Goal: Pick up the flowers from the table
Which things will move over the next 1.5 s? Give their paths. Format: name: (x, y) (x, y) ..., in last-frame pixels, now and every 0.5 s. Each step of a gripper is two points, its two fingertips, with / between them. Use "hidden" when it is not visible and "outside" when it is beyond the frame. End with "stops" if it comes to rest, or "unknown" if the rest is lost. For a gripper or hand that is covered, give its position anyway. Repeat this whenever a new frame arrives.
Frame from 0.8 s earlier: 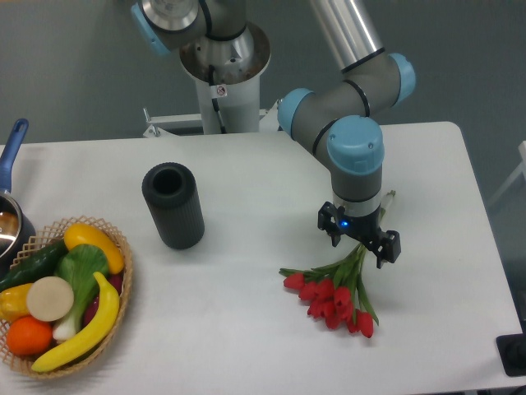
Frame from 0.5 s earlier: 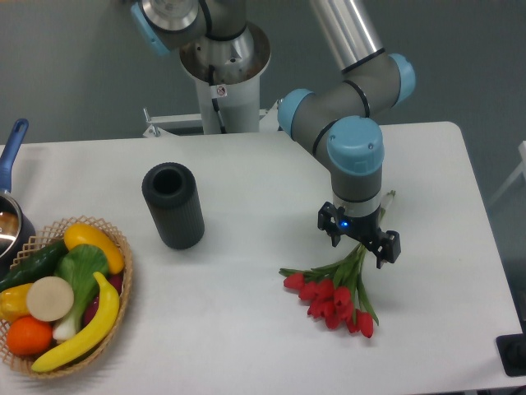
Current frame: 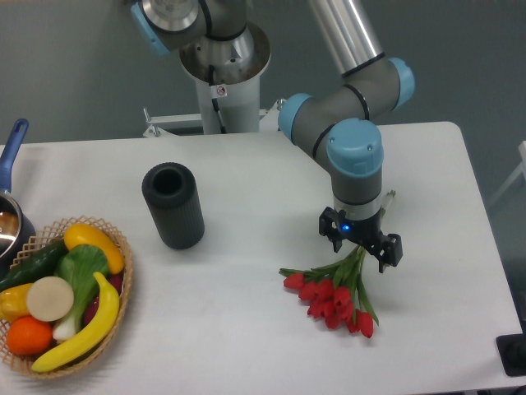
gripper: (383, 267)/(341, 248) (369, 277)/(330, 257) (365, 287)/(330, 264) (349, 277)/(349, 277)

